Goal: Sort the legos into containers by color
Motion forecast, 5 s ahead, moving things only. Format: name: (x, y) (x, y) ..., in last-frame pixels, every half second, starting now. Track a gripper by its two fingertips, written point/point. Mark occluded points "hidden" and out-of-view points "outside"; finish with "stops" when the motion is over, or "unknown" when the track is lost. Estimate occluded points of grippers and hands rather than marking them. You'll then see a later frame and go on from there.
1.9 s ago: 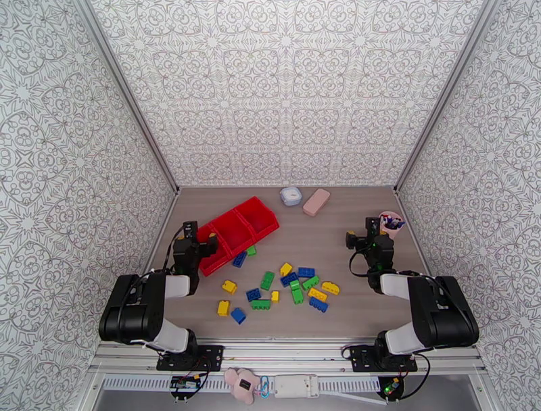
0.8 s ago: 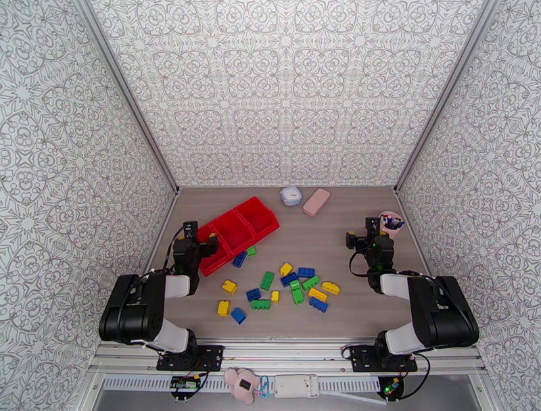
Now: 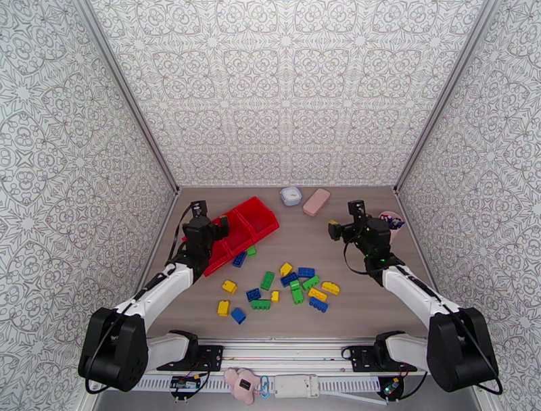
red three-compartment bin: (232, 235) (232, 235) (232, 235) (238, 228) (261, 221) (280, 217) stops
pink rectangular case: (316, 202) (316, 202) (316, 202) (316, 202) (322, 202) (327, 202) stops
left gripper: (186, 226)/(223, 218) (210, 231)/(237, 222) (224, 236)/(237, 229) (230, 229)/(239, 225) (249, 223)/(257, 221) (264, 220)/(271, 220) (258, 223)/(272, 223) (241, 234)/(266, 234) (234, 247)/(257, 249) (232, 255)/(251, 256) (236, 253)/(250, 254)
right gripper: (332, 224)/(369, 219) (307, 230)/(336, 220) (301, 231)/(328, 220) stops

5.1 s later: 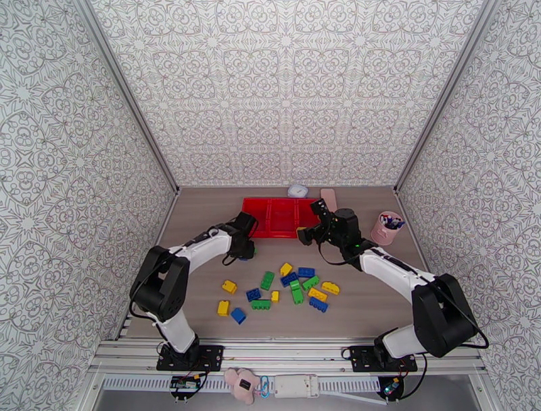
blue rectangular brick: (243, 253) hidden (254, 221) (254, 221) (254, 221) (254, 221) (254, 221) hidden hidden hidden (254, 221)
yellow sloped brick: (286, 269) (286, 269) (286, 269) (286, 269) (286, 269) hidden hidden hidden (306, 227) stops
left gripper: (238, 252)/(250, 253) (249, 216)/(262, 216) (242, 214)/(265, 212) (229, 205)/(258, 202) (222, 205)/(252, 203) (222, 205)/(253, 203) (225, 211)/(256, 209) (248, 216)/(274, 227) (259, 221)/(283, 236) (255, 228)/(278, 237) (244, 235)/(265, 236)
right gripper: (301, 230)/(329, 219) (300, 231)/(328, 220) (301, 232)/(328, 221) (282, 256)/(303, 244) (276, 273)/(294, 262) (281, 271)/(291, 265) (285, 260)/(295, 253) (302, 229)/(312, 223) (303, 217)/(320, 212) (298, 216)/(318, 208) (292, 219)/(311, 206)

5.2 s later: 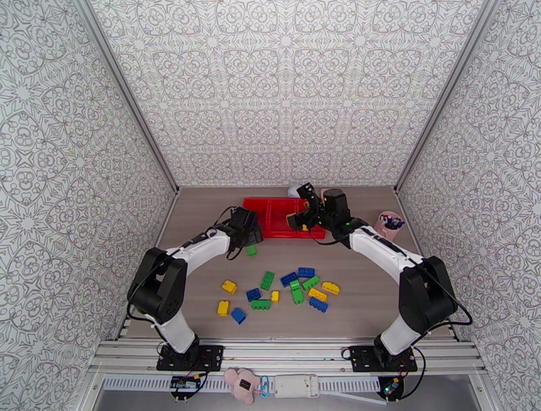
small green square brick: (251, 250) (251, 250) (252, 250) (253, 250) hidden hidden hidden (285, 222) stops
left gripper: (239, 238)/(260, 235) (243, 246)/(261, 243) (245, 249)/(261, 246) (248, 250)/(260, 247) (250, 242)/(261, 239) (262, 220)/(273, 217) (267, 210)/(283, 208) (255, 221)/(279, 220) (253, 250)/(278, 251) (258, 272)/(281, 273) (260, 275)/(279, 277)
right gripper: (290, 220)/(309, 205) (290, 220)/(309, 205) (290, 220)/(309, 205) (290, 221)/(309, 205) (292, 221)/(310, 205) (295, 224)/(315, 209) (296, 224)/(316, 210) (296, 227)/(316, 211) (294, 241)/(312, 223) (294, 249)/(309, 231) (294, 249)/(309, 230)

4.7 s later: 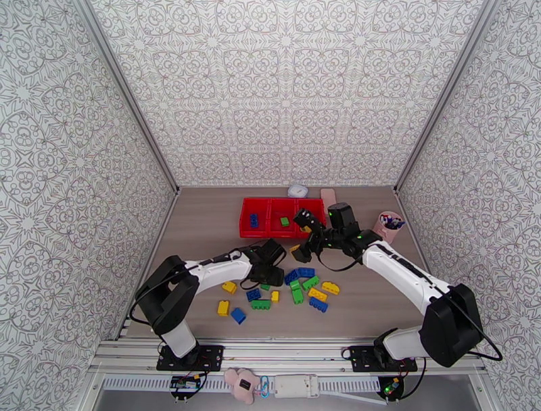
green rectangular brick: (267, 281) hidden hidden hidden hidden (276, 225) stops
left gripper: (259, 277)/(281, 279) (260, 274)/(278, 275) (262, 270)/(275, 271) (267, 241)/(280, 243) (272, 215)/(284, 216) (266, 211)/(286, 210) (258, 209)/(282, 207) (249, 206)/(275, 203) (246, 205)/(272, 203) (247, 212)/(273, 214) (249, 220)/(275, 228)
right gripper: (294, 249)/(309, 231) (294, 248)/(309, 230) (293, 247)/(309, 229) (296, 244)/(314, 226) (298, 244)/(317, 226) (292, 252)/(309, 235) (284, 274)/(296, 254) (276, 302)/(281, 279) (274, 305)/(275, 290) (284, 282)/(288, 271) (297, 255)/(304, 247)

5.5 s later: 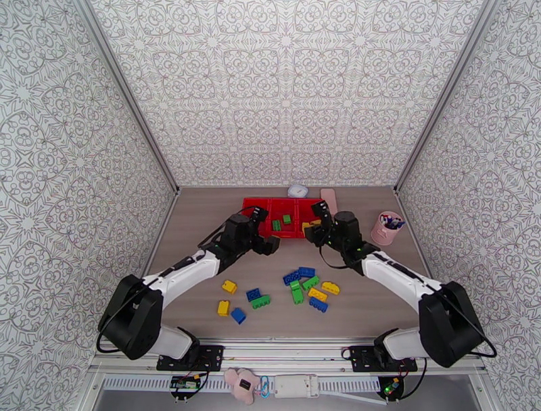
left gripper: (251, 227)/(276, 242) (262, 233)/(284, 249) (250, 238)/(276, 251) (231, 259)/(257, 265) (220, 277)/(244, 279) (222, 282)/(241, 284) (225, 281)/(240, 281) (237, 259)/(251, 259) (263, 221)/(276, 221) (286, 201)/(300, 201) (294, 198)/(311, 199)
right gripper: (309, 229)/(320, 222) (308, 218)/(319, 214) (302, 214)/(321, 206) (293, 221)/(313, 207) (288, 226)/(306, 210) (288, 226)/(306, 210) (288, 226)/(306, 210) (292, 226)/(310, 210) (301, 228)/(321, 213) (308, 230)/(330, 216) (311, 231)/(333, 217)

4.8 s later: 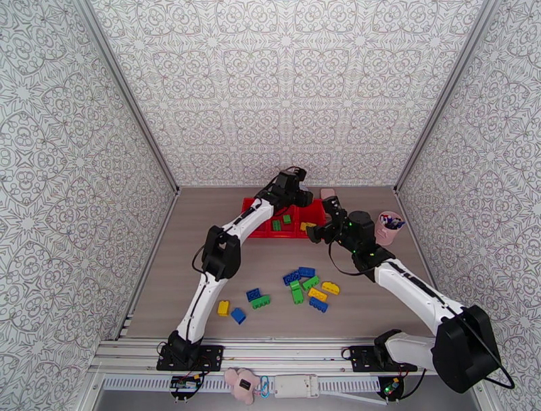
left gripper: (296, 198)/(309, 198) (292, 199)/(314, 200) (283, 201)/(305, 209) (273, 211)/(295, 224) (269, 235)/(287, 251) (277, 255)/(290, 272) (286, 265)/(297, 281) (286, 269)/(295, 279) (278, 267)/(287, 277) stops
right gripper: (310, 231)/(332, 217) (311, 231)/(333, 217) (309, 235)/(329, 220) (307, 237)/(326, 222) (306, 241)/(326, 225) (309, 245)/(330, 231) (315, 246)/(336, 233) stops

